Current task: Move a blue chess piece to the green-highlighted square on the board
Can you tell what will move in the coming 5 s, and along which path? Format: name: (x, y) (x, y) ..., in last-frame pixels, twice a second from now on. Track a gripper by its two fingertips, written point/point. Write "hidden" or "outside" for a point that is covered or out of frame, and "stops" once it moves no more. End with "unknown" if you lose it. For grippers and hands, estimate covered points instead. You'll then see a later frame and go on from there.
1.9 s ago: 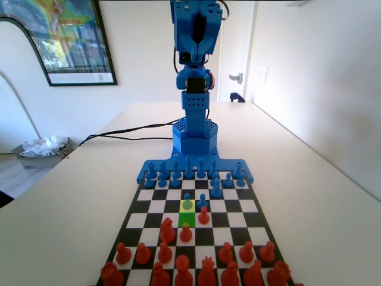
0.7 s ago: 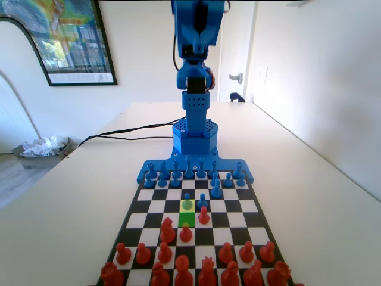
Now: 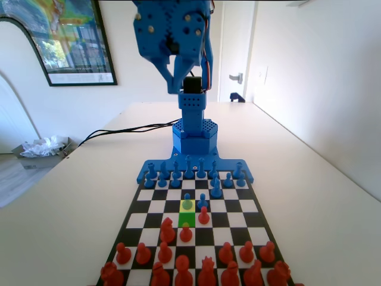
gripper: (168, 117)/(169, 117) (168, 152)/(168, 152) (174, 184)/(178, 184) (176, 196)/(183, 195) (176, 204)/(183, 204) (182, 209)/(190, 209) (182, 209)/(189, 209) (182, 212)/(189, 212) (182, 214)/(189, 215) (182, 217)/(188, 218) (182, 219)/(188, 219)

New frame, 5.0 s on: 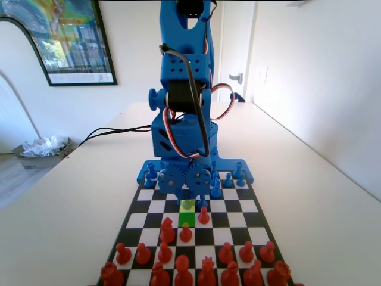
blue chess pawn: (187, 202) (187, 202) (186, 201) (183, 208) (185, 214) stops
gripper: (182, 219)/(188, 219) (184, 219)/(188, 219) (183, 213)/(185, 213) (177, 221)/(179, 222) (181, 232)/(183, 232) (181, 234)/(184, 234) (184, 235)/(188, 235) (179, 237)/(189, 238) (178, 231)/(189, 232) (179, 213)/(184, 214) (191, 152)/(191, 152)

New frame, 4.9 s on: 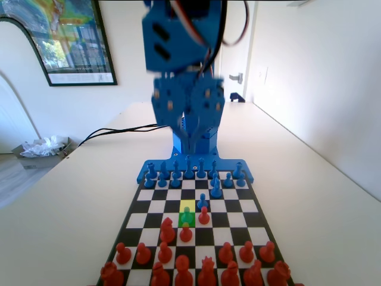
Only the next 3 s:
gripper: (186, 169)/(186, 169) (198, 100)/(199, 100) (194, 95)/(194, 95) (190, 92)/(190, 92) (190, 74)/(191, 75) stops

